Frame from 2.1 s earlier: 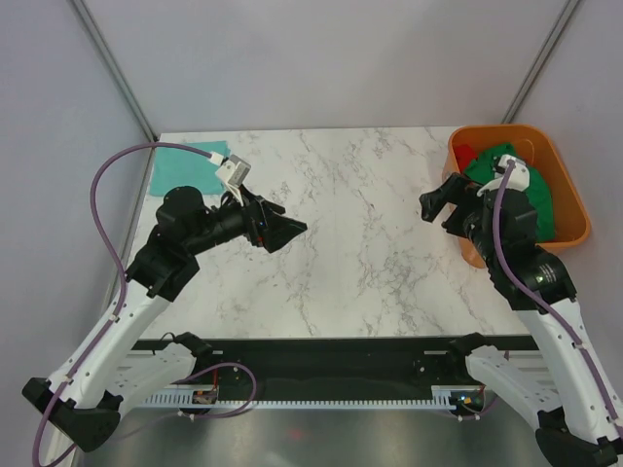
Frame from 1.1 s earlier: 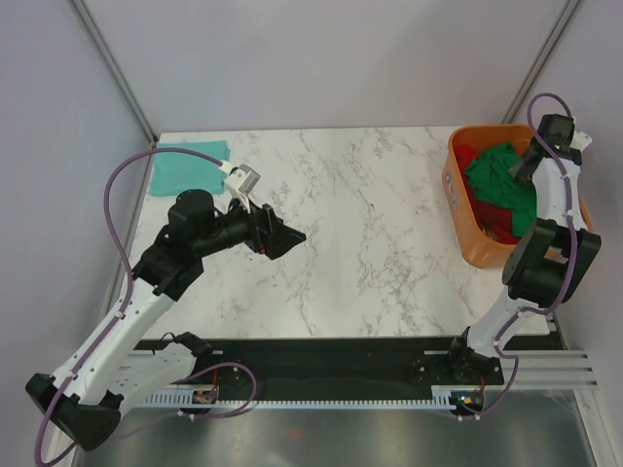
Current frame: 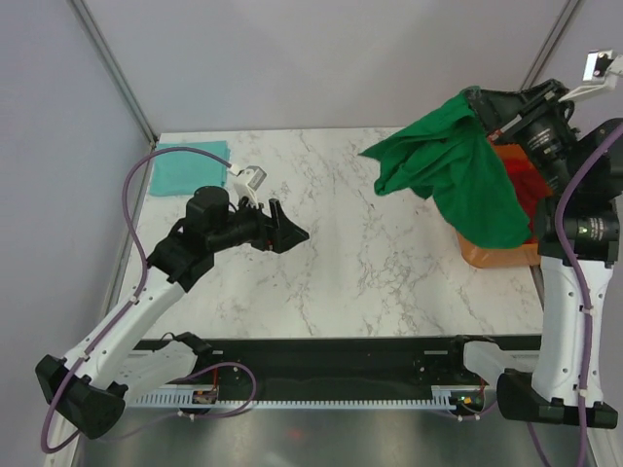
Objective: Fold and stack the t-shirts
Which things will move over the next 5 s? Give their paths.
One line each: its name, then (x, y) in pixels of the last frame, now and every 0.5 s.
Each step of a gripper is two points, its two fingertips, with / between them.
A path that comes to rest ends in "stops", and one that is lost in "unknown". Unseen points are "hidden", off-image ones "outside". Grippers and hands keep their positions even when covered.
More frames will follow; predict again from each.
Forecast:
green t-shirt: (456, 170) (389, 225) (354, 259) (343, 262) (333, 258) (291, 255) (293, 263) (285, 242) (310, 238) (315, 264) (317, 261)
robot's left gripper: (287, 228)/(308, 234) (275, 244)/(296, 247) (257, 251)/(279, 244) (282, 279)/(292, 274) (280, 239)/(280, 239) (264, 217)/(264, 217) (264, 248)/(264, 248) (247, 217)/(247, 217) (252, 231)/(252, 231) (257, 251)/(257, 251) (269, 205)/(283, 204)
robot's right gripper: (471, 88)/(471, 88) (319, 215)/(319, 215) (275, 242)/(291, 243) (353, 258)/(375, 263) (373, 267)/(373, 267) (355, 222)/(357, 222) (325, 263)/(347, 265) (356, 224)/(356, 224) (391, 220)/(391, 220) (394, 231)/(394, 231) (400, 231)/(400, 231)

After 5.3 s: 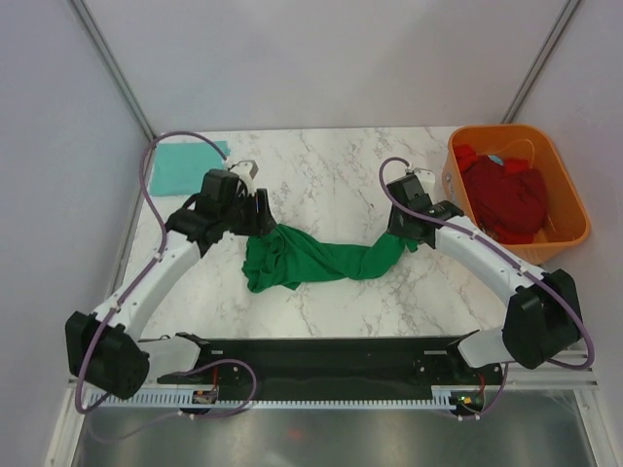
green t-shirt: (317, 258) (319, 257) (332, 258) (347, 262) (352, 264) (354, 265) (354, 266) (354, 267) (345, 270) (332, 260) (328, 254)
robot's left gripper: (258, 224)/(275, 225) (266, 279)/(282, 278) (275, 258)/(275, 258) (286, 273)/(300, 275) (308, 292)/(308, 292) (303, 250)/(303, 250) (295, 267)/(308, 270) (296, 294)/(303, 296) (296, 255)/(296, 255) (268, 208)/(268, 208) (265, 208)/(277, 206)
robot's right gripper: (394, 228)/(406, 230) (388, 256)/(404, 260) (411, 252)/(411, 252) (415, 250)/(415, 250) (414, 252)/(414, 252) (421, 235)/(421, 235) (418, 230)/(418, 230) (417, 235)/(417, 235) (429, 229)/(429, 229) (414, 199)/(414, 199) (389, 196)/(401, 198)

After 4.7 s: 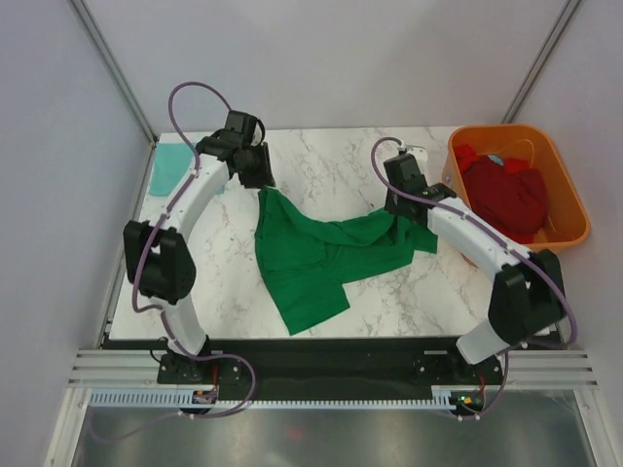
green t-shirt: (328, 253) (328, 255) (328, 255) (328, 255) (328, 255) (327, 255) (320, 254) (313, 254) (313, 254) (308, 246) (317, 260)
robot's left gripper: (267, 186)/(275, 185) (265, 247)/(275, 245) (264, 256)/(271, 253) (262, 263)/(270, 261) (262, 264)/(269, 262) (266, 257)/(266, 257) (227, 199)/(227, 199) (213, 202)/(213, 202) (215, 205)/(215, 205) (205, 184)/(205, 184) (207, 213)/(207, 213)
robot's right gripper: (394, 204)/(396, 204) (392, 196)/(402, 198) (396, 206)/(405, 207) (395, 208)/(403, 209) (394, 208)/(402, 209) (397, 211)/(405, 212) (408, 212)/(424, 217) (403, 217)/(415, 223) (406, 216)/(416, 222) (420, 204)/(420, 204) (446, 238)/(446, 238)

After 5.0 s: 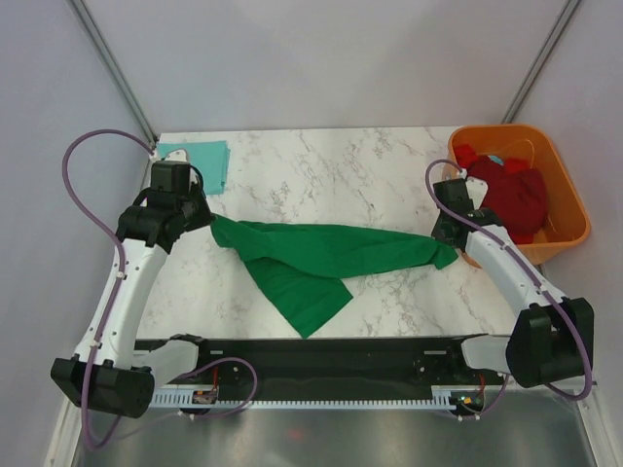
robot's left gripper: (208, 214)/(208, 214) (202, 201)/(202, 201) (212, 197)/(212, 197) (214, 202)/(214, 202) (214, 202)/(214, 202) (216, 203)/(216, 203) (211, 199)/(211, 199) (212, 202)/(212, 202) (223, 206)/(223, 206) (229, 211)/(229, 211) (230, 212)/(230, 212)
robot's right gripper: (446, 237)/(446, 237) (419, 194)/(420, 194) (409, 200)/(418, 202) (405, 247)/(411, 249) (406, 237)/(414, 241) (398, 239)/(405, 243) (418, 233)/(418, 233) (424, 224)/(424, 224) (409, 205)/(419, 209) (410, 253)/(419, 259) (408, 251)/(415, 256)

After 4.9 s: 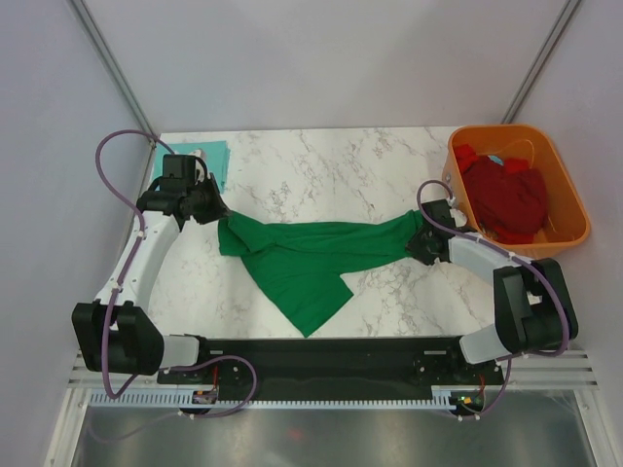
green t-shirt: (313, 258) (313, 256) (312, 222) (321, 246) (322, 272) (293, 148) (288, 148) (293, 216) (305, 247) (319, 246) (324, 240)
robot's left gripper: (230, 212)/(230, 212) (229, 211)/(229, 211) (205, 150)/(205, 150) (124, 194)/(124, 194) (184, 129)/(184, 129) (180, 62)/(180, 62) (143, 101)/(143, 101) (93, 123)/(93, 123) (209, 111)/(209, 111) (245, 156)/(245, 156) (238, 144)/(238, 144)
robot's right gripper: (408, 250)/(415, 256) (415, 249)/(415, 249) (443, 157)/(443, 157) (531, 206)/(531, 206) (443, 147)/(443, 147) (433, 88)/(433, 88) (471, 114)/(471, 114) (505, 145)/(505, 145) (424, 152)/(424, 152) (404, 165)/(404, 165) (407, 145)/(407, 145)

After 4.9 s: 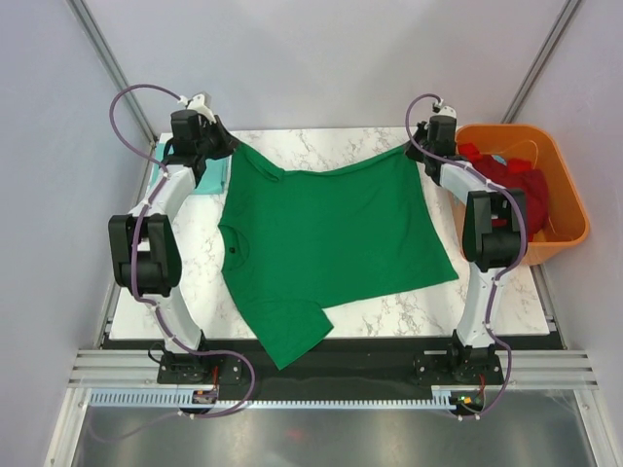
green t-shirt: (324, 240) (325, 241) (326, 244) (327, 248) (329, 253) stops
robot's left gripper: (239, 142)/(239, 142) (242, 164)/(242, 164) (234, 175)/(234, 175) (230, 190)/(230, 190) (226, 209)/(226, 209) (233, 247)/(233, 247) (234, 252)/(234, 252) (238, 262)/(238, 262) (239, 272)/(242, 270) (239, 256)/(243, 253) (233, 264)/(237, 262)
robot's right gripper: (407, 146)/(407, 146) (411, 151)/(411, 151) (415, 158)/(415, 158) (419, 159)/(419, 159) (420, 174)/(420, 174) (422, 181)/(422, 181) (425, 187)/(425, 187) (428, 192)/(428, 192) (424, 192)/(431, 193) (412, 192)/(415, 192) (420, 209)/(423, 209)

